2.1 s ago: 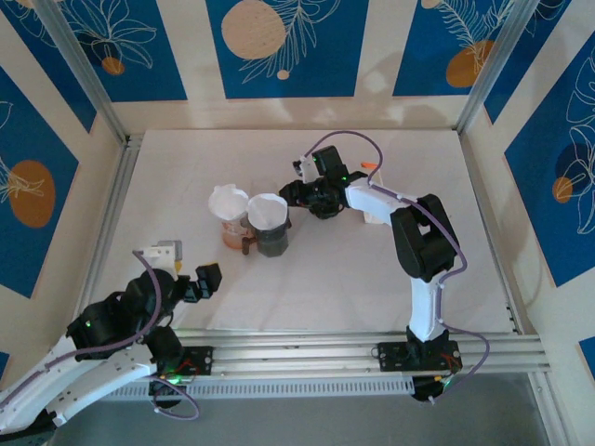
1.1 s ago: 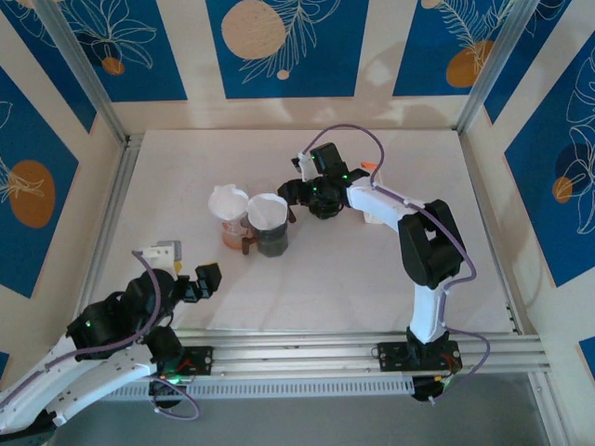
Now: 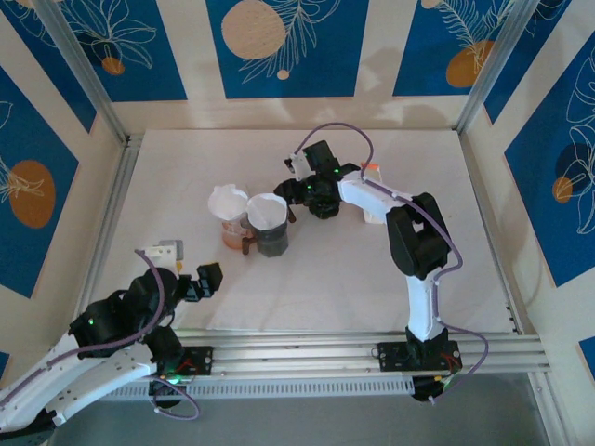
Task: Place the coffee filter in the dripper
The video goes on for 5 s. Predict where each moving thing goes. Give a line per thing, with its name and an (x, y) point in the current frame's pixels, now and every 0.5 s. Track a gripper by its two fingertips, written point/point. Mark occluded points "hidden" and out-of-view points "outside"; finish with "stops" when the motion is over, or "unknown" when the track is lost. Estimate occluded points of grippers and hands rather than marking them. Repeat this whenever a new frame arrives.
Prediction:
clear glass carafe with wooden handle: (277, 198) (281, 197) (285, 197) (298, 210) (311, 240) (313, 260) (315, 279) (316, 284) stops
robot's left gripper: (182, 263)/(216, 263) (182, 263)/(216, 263) (182, 263)/(216, 263) (183, 261)/(217, 260) (189, 258)/(222, 259) (220, 273)/(241, 275) (249, 269)/(264, 270) (243, 259)/(262, 260) (227, 258)/(251, 259) (217, 259)/(243, 261) (210, 262)/(236, 264)
robot's right gripper: (275, 200)/(286, 198) (277, 202)/(283, 201) (287, 199)/(292, 198) (302, 211)/(307, 210) (319, 240)/(325, 239) (325, 279)/(330, 277) (322, 290)/(327, 288) (321, 291)/(329, 288) (317, 296)/(333, 291) (331, 231)/(352, 232) (339, 200)/(356, 208)

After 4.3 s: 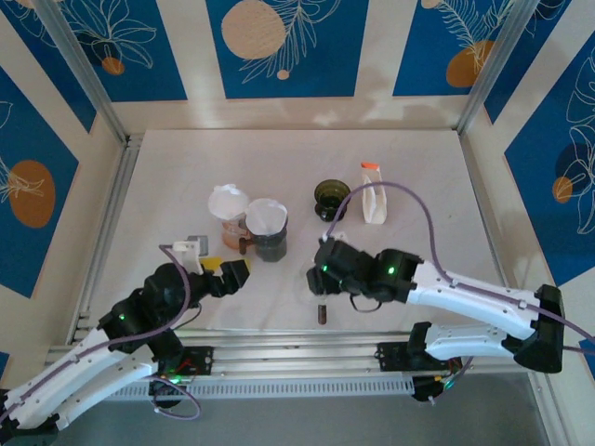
green dripper: (332, 200) (331, 199) (330, 199) (330, 200) (333, 207) (325, 236) (316, 264) stops
robot's left gripper: (222, 259)/(247, 260) (212, 262)/(238, 264) (207, 263)/(233, 266) (201, 265)/(227, 267) stops
robot's right gripper: (314, 277)/(335, 271) (342, 212)/(361, 217) (335, 195)/(351, 205) (339, 203)/(341, 204) (350, 200)/(351, 201) (340, 241)/(341, 241) (334, 260)/(335, 260) (329, 260)/(342, 262) (346, 230)/(366, 234) (367, 197)/(376, 197) (371, 193)/(379, 193)

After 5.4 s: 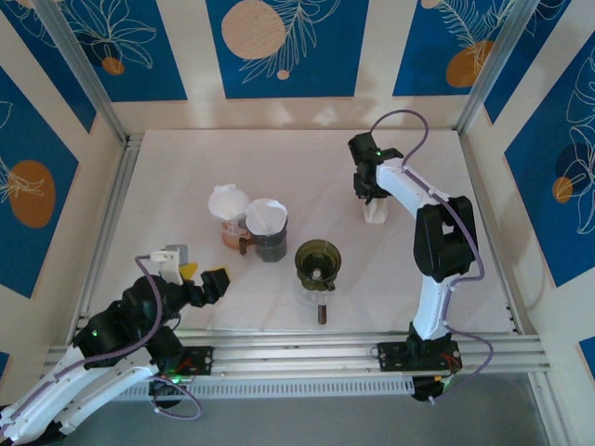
white paper coffee filter: (374, 193) (374, 195) (377, 204) (358, 230) (335, 250) (328, 263) (326, 257) stops
robot's left gripper: (197, 264)/(226, 266) (197, 264)/(226, 266) (197, 261)/(225, 264) (205, 255)/(234, 261) (221, 254)/(249, 263) (226, 254)/(253, 264) (230, 254)/(256, 264) (232, 254)/(259, 264) (240, 252)/(266, 263) (245, 250)/(270, 261) (253, 246)/(277, 257)
robot's right gripper: (371, 192)/(378, 191) (376, 194)/(377, 194) (386, 202)/(387, 202) (368, 228)/(369, 228) (345, 243)/(345, 243) (339, 257)/(340, 257) (330, 249)/(343, 251) (332, 236)/(355, 238) (333, 238)/(355, 237) (332, 256)/(349, 256) (340, 250)/(341, 250)

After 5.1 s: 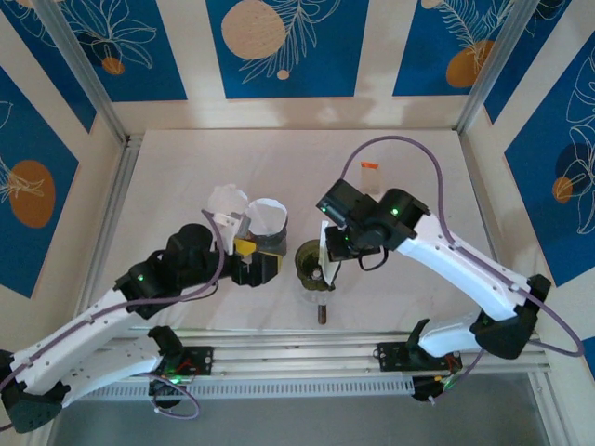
white paper coffee filter: (329, 254) (317, 257) stops
robot's left gripper: (255, 246)/(280, 258) (272, 245)/(294, 256) (276, 250)/(297, 256) (277, 255)/(300, 262) (278, 257)/(300, 264) (277, 256)/(300, 263) (277, 256)/(300, 263) (277, 256)/(300, 263) (274, 255)/(299, 262) (278, 253)/(302, 260) (279, 253)/(302, 259)
robot's right gripper: (339, 248)/(340, 248) (326, 255)/(327, 255) (330, 253)/(330, 253) (330, 256)/(331, 256) (328, 255)/(349, 247) (334, 263)/(357, 256) (320, 257)/(345, 251) (322, 265)/(345, 260) (321, 267)/(345, 261) (321, 267)/(345, 261) (322, 255)/(347, 250)

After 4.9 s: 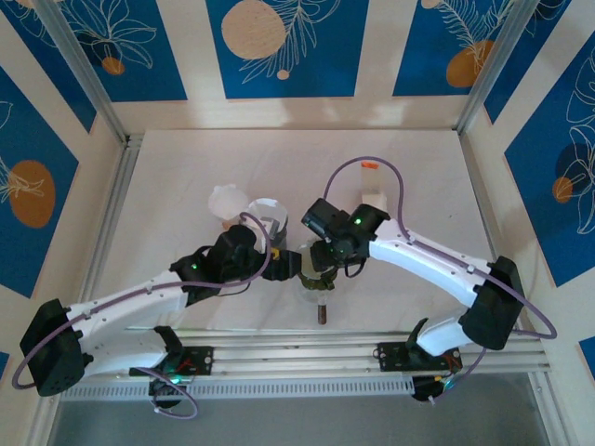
grey carafe with lined dripper: (268, 230) (268, 230) (268, 230) (268, 230) (268, 230) (268, 230) (270, 232) (278, 236) (283, 239) stops
pink carafe with lined dripper: (232, 216) (232, 216) (232, 216) (232, 216) (232, 216) (232, 216) (236, 216) (246, 217) (253, 218) stops
robot's left gripper: (279, 253)/(302, 259) (275, 253)/(300, 259) (253, 228)/(282, 235) (169, 201)/(183, 192) (197, 217)/(197, 217) (212, 220)/(212, 220) (223, 220)/(223, 220) (240, 222)/(240, 221) (223, 214)/(223, 214) (168, 200)/(194, 182) (163, 216)/(196, 211)
robot's right gripper: (322, 261)/(346, 256) (336, 247)/(362, 242) (352, 274)/(375, 269) (353, 270)/(376, 266) (352, 268)/(374, 263) (354, 266)/(377, 261) (357, 265)/(380, 260) (358, 265)/(381, 261) (359, 262)/(383, 258) (373, 225)/(411, 230) (390, 219)/(427, 230)

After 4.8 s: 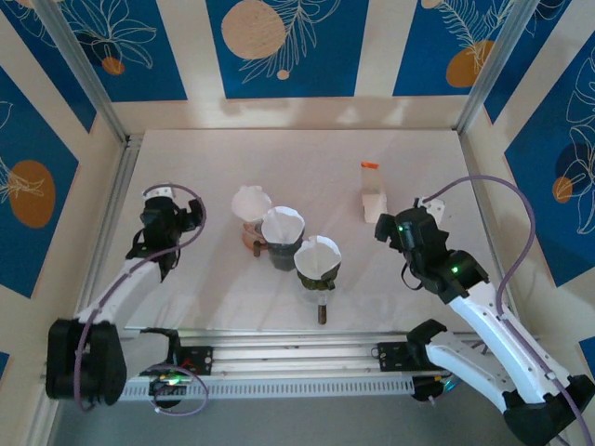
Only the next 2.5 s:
robot's left gripper: (160, 211)/(193, 202) (166, 221)/(198, 219) (170, 215)/(202, 213) stops
robot's right gripper: (389, 219)/(426, 230) (380, 220)/(416, 226) (389, 217)/(422, 222) (380, 212)/(410, 214) (379, 207)/(410, 208) (379, 207)/(410, 208)

